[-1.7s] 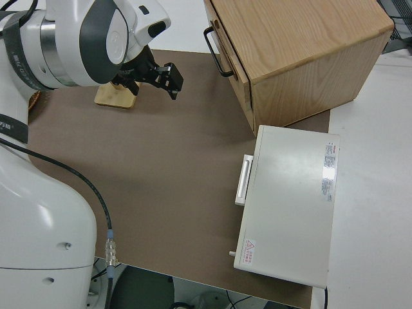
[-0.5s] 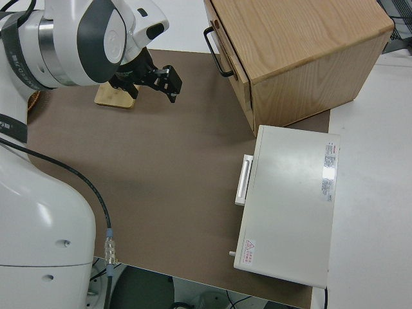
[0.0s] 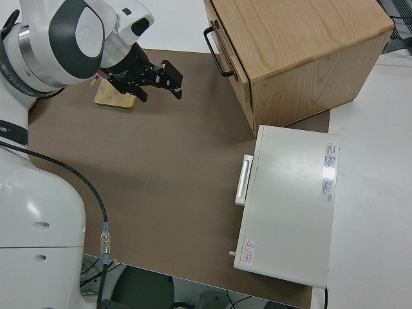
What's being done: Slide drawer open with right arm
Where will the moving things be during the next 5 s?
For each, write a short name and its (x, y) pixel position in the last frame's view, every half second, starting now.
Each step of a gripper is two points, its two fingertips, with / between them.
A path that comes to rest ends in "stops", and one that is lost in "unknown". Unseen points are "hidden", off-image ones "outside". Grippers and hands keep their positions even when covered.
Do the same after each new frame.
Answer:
wooden drawer with black handle: (273, 37) (273, 37) (273, 37) (273, 37) (273, 37) (273, 37) (273, 37) (272, 38) (270, 38) (257, 44) (239, 51)
robot's right gripper: (180, 97)/(148, 99) (184, 75)/(159, 88) (186, 53)/(170, 74) (193, 47)/(183, 68) (192, 40)/(191, 64) (196, 39)/(200, 63) (210, 37)/(215, 60) (215, 44)/(217, 54) (215, 48)/(216, 52) (202, 53)/(203, 57) (181, 61)/(182, 65)

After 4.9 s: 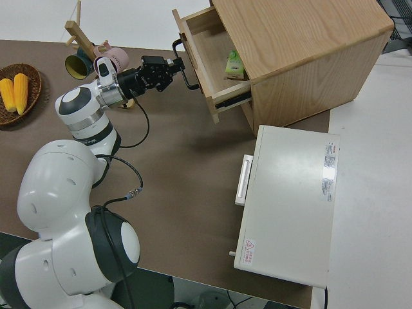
wooden drawer with black handle: (241, 50) (224, 57) (209, 63) (199, 67) (194, 69) (190, 71) stops
robot's right gripper: (183, 60)/(185, 64) (164, 67)/(166, 71) (151, 72)/(153, 76) (139, 78)/(141, 82) (129, 82)/(131, 86) (128, 83)/(131, 86) (120, 75)/(129, 87) (110, 74)/(122, 91) (94, 83)/(99, 99) (98, 91)/(91, 104) (107, 95)/(88, 100)

